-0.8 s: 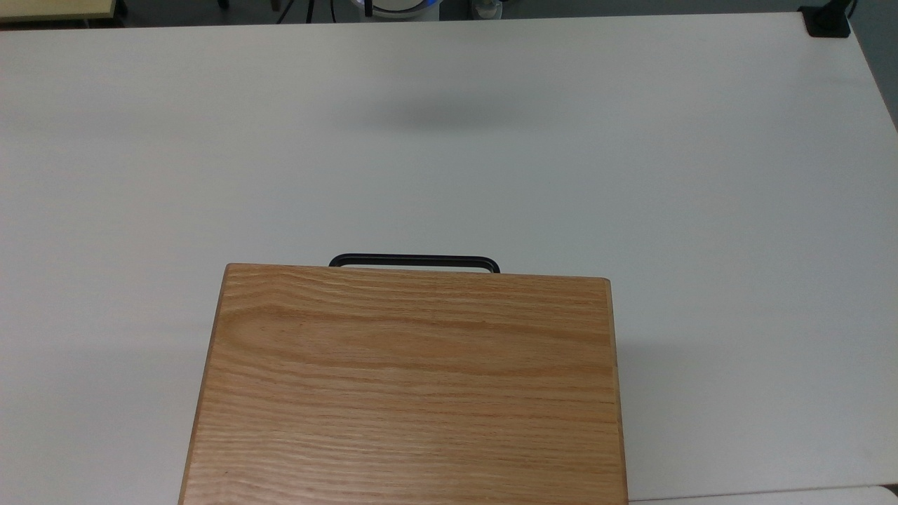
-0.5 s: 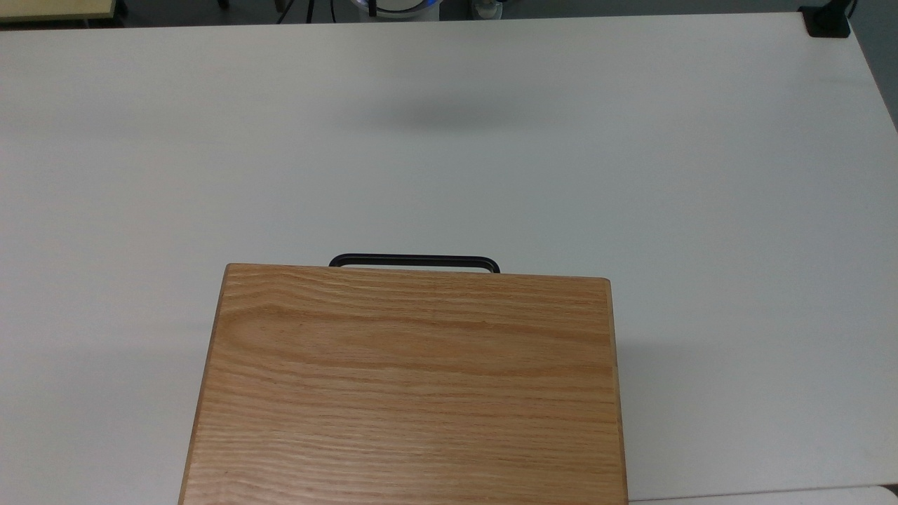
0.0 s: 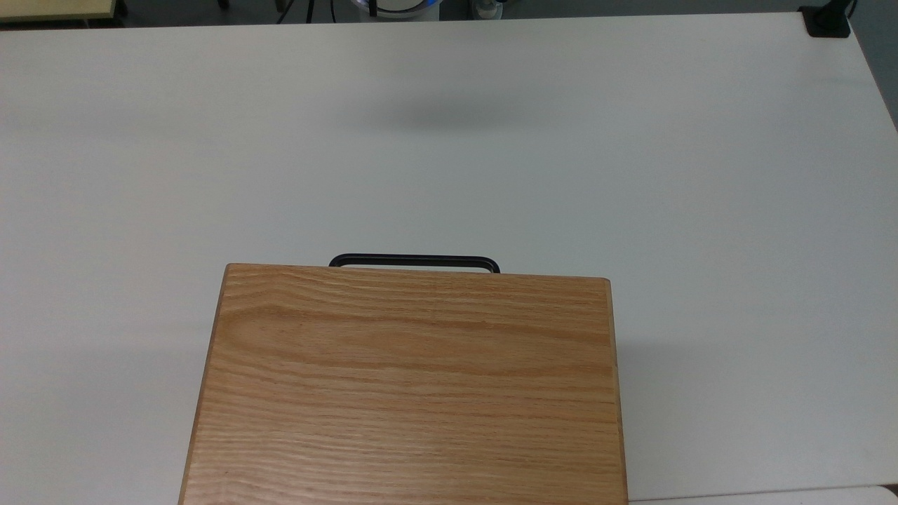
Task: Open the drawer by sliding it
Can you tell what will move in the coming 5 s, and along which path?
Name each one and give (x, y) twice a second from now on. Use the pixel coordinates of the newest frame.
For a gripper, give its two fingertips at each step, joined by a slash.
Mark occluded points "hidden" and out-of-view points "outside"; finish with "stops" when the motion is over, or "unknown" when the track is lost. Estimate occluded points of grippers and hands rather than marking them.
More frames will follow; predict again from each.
wooden drawer with black handle: (408, 389) (408, 389) (408, 389) (408, 389) (408, 389) (408, 388) (408, 386) (415, 325) (420, 260) (424, 208) (424, 187)
gripper: (290, 9)/(372, 12) (292, 10)/(372, 18) (314, 44)/(386, 64) (345, 134)/(374, 166) (391, 213)/(406, 235) (401, 253)/(414, 273) (405, 263)/(410, 272) (410, 212)/(416, 222) (415, 143)/(422, 152) (422, 96)/(429, 105) (427, 51)/(460, 83)

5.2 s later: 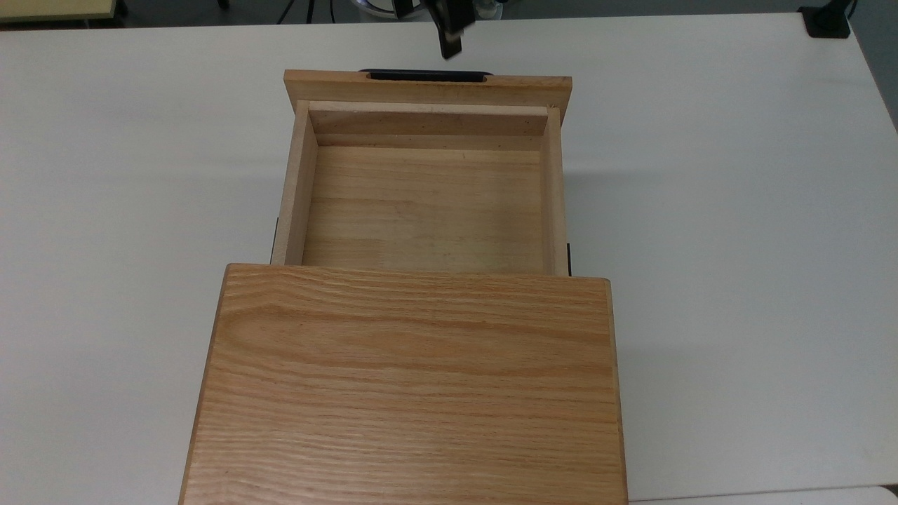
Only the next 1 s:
gripper: (409, 15)/(451, 52) outside outside

